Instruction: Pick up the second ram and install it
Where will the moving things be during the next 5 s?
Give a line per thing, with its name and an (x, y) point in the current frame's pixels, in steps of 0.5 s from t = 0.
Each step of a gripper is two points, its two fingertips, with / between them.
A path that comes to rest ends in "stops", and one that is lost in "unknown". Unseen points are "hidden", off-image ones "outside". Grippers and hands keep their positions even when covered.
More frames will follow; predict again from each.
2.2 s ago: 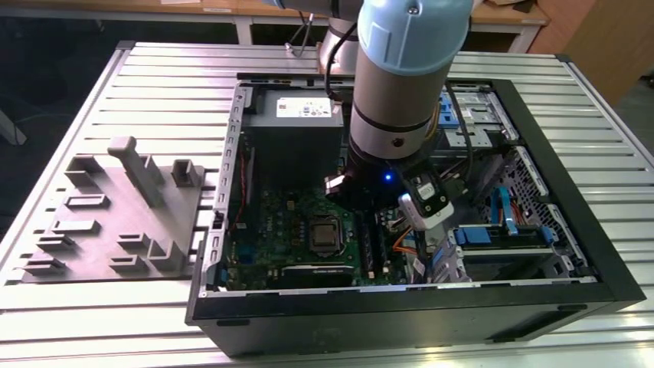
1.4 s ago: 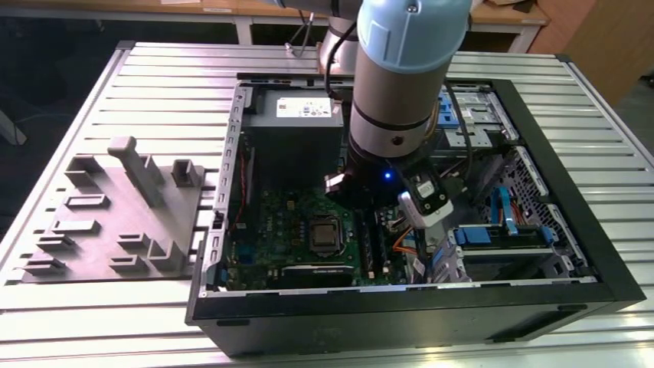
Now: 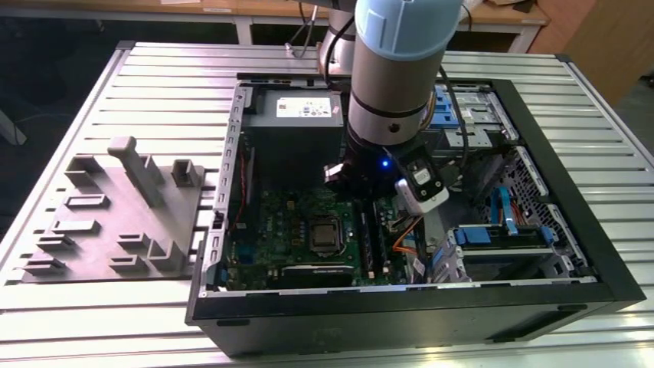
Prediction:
gripper: (365, 207)/(365, 207) (365, 204)/(365, 204) (365, 201)/(365, 201) (365, 199)/(365, 199) (365, 194)/(364, 194) stops

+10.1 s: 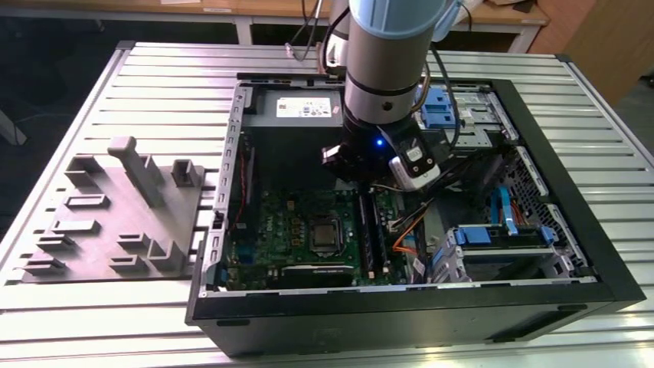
gripper: (362, 190)/(362, 190) (362, 191)/(362, 191) (363, 196)/(363, 196) (364, 204)/(364, 204) (365, 212)/(365, 212) (367, 220)/(367, 220) (368, 228)/(368, 228) (369, 235)/(369, 235) (369, 238)/(369, 238) stops

